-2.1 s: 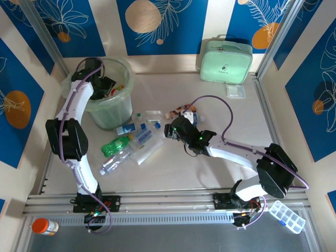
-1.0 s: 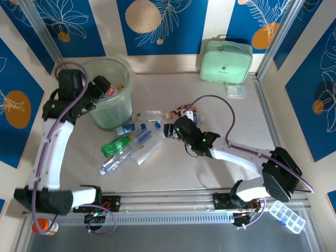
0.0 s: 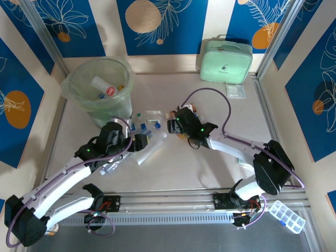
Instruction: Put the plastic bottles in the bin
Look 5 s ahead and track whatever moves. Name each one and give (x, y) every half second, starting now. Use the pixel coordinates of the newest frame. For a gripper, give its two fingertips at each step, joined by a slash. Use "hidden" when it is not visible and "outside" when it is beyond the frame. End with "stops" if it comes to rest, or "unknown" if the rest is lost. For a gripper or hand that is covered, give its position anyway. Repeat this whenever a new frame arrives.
amber tea bottle with red label: (186, 137) (184, 138) (181, 140) (179, 142) (180, 142) (178, 140) (176, 138) (175, 136) (174, 132) (172, 131) (170, 132)
robot's left gripper: (134, 139)/(146, 138) (133, 137)/(145, 138) (126, 135)/(138, 135) (114, 135)/(127, 133) (115, 136)/(128, 134) (116, 137)/(130, 135) (118, 137)/(132, 135) (121, 136)/(135, 135) (131, 136)/(144, 137) (158, 142)/(166, 146) (168, 141)/(170, 145)
robot's right gripper: (173, 123)/(190, 121) (179, 128)/(195, 125) (174, 138)/(187, 133) (174, 143)/(185, 138) (176, 143)/(184, 138) (172, 139)/(182, 133) (172, 140)/(181, 133) (173, 137)/(181, 132) (165, 131)/(173, 128) (167, 126)/(173, 125) (165, 127)/(169, 126)

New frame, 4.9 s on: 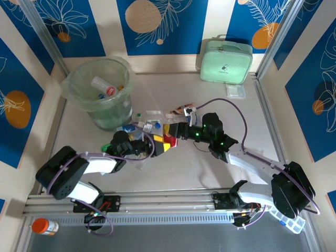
amber tea bottle with red label: (171, 132) (166, 134) (164, 135) (153, 131) (129, 111) (110, 82) (104, 79) (107, 85) (111, 91) stops
robot's left gripper: (167, 140)/(169, 145) (169, 139)/(169, 144) (168, 140)/(168, 143) (159, 135)/(162, 139) (129, 115)/(138, 116) (112, 87)/(123, 83) (100, 79)/(108, 71) (109, 92)/(116, 85) (110, 102)/(122, 89) (103, 93)/(117, 78) (98, 100)/(119, 90)
robot's right gripper: (166, 126)/(171, 126) (161, 130)/(164, 129) (158, 131)/(163, 130) (170, 126)/(181, 121) (169, 129)/(185, 124) (171, 128)/(187, 125) (166, 130)/(183, 127) (162, 132)/(179, 128) (161, 133)/(178, 129) (160, 133)/(178, 129) (162, 130)/(180, 126)

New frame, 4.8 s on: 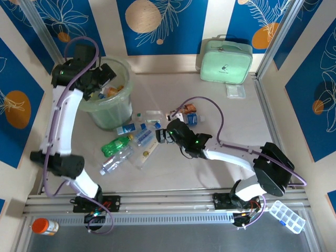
clear bottle with cream label: (146, 152) (146, 152) (146, 152) (148, 151) (153, 150) (157, 150) (159, 149) (161, 148) (164, 143) (159, 142) (160, 142)
clear bottle with pink label: (117, 160) (117, 160) (117, 160) (117, 161) (119, 163) (122, 165) stops
robot's left gripper: (92, 91)/(110, 77) (102, 124)/(124, 119) (115, 147)/(134, 147) (126, 151)/(145, 152) (136, 151)/(153, 156) (142, 154)/(158, 160) (149, 154)/(160, 159) (152, 153)/(161, 156) (156, 148)/(164, 152) (152, 147)/(160, 150) (153, 146)/(162, 150)
robot's right gripper: (161, 131)/(179, 127) (165, 128)/(183, 125) (165, 128)/(182, 125) (165, 127)/(183, 124) (166, 126)/(184, 124) (167, 126)/(185, 123) (172, 124)/(189, 124) (179, 123)/(195, 126) (175, 123)/(188, 127) (159, 127)/(168, 129) (158, 132)/(164, 133)

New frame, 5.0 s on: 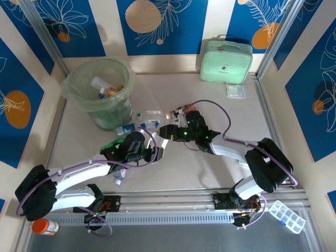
clear bottle with cream label: (160, 142) (161, 143) (162, 143) (161, 143) (160, 143) (158, 142) (149, 128) (125, 93) (95, 72) (87, 80) (87, 90)
robot's left gripper: (153, 146)/(162, 150) (153, 145)/(164, 152) (154, 146)/(165, 154) (153, 144)/(164, 150) (155, 145)/(164, 150) (154, 145)/(161, 149) (148, 141)/(156, 144) (129, 98)/(139, 96) (100, 76)/(108, 68) (94, 84)/(100, 75) (92, 99)/(99, 92)
robot's right gripper: (158, 132)/(164, 133) (158, 134)/(164, 135) (157, 133)/(163, 134) (157, 133)/(163, 134) (157, 133)/(163, 134) (155, 133)/(164, 134) (166, 129)/(179, 128) (175, 127)/(190, 128) (169, 130)/(185, 129) (166, 130)/(182, 129) (164, 131)/(180, 130)

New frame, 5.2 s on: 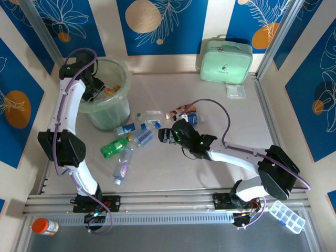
clear bottle with pink label: (123, 165) (125, 166) (125, 166) (124, 166) (123, 166) (123, 166) (123, 166) (124, 166) (127, 165) (130, 165) (133, 164)
green bottle with yellow cap: (116, 146) (116, 148) (117, 149) (117, 149) (117, 149) (117, 149) (116, 149) (112, 148) (111, 148) stops
robot's left gripper: (92, 99)/(99, 92) (87, 100)/(99, 87) (85, 94)/(92, 88) (90, 90)/(103, 85) (125, 130)/(137, 133) (116, 154)/(133, 156) (114, 162)/(131, 161) (118, 165)/(130, 164) (123, 163)/(131, 162) (126, 164)/(134, 164) (132, 162)/(142, 163)

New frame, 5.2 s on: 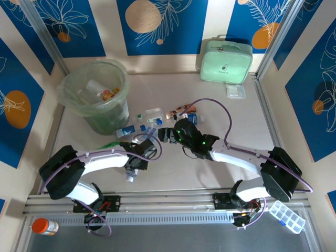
clear bottle with pink label: (134, 163) (135, 163) (133, 161) (132, 147) (124, 113) (106, 75) (103, 77) (104, 80) (104, 82) stops
robot's left gripper: (129, 161)/(142, 163) (129, 164)/(142, 166) (131, 164)/(139, 165) (127, 156)/(135, 157) (125, 114)/(133, 114) (103, 78)/(110, 74) (104, 82)/(108, 76) (105, 89)/(110, 78) (104, 92)/(113, 76) (92, 81)/(105, 67) (115, 115)/(132, 113)

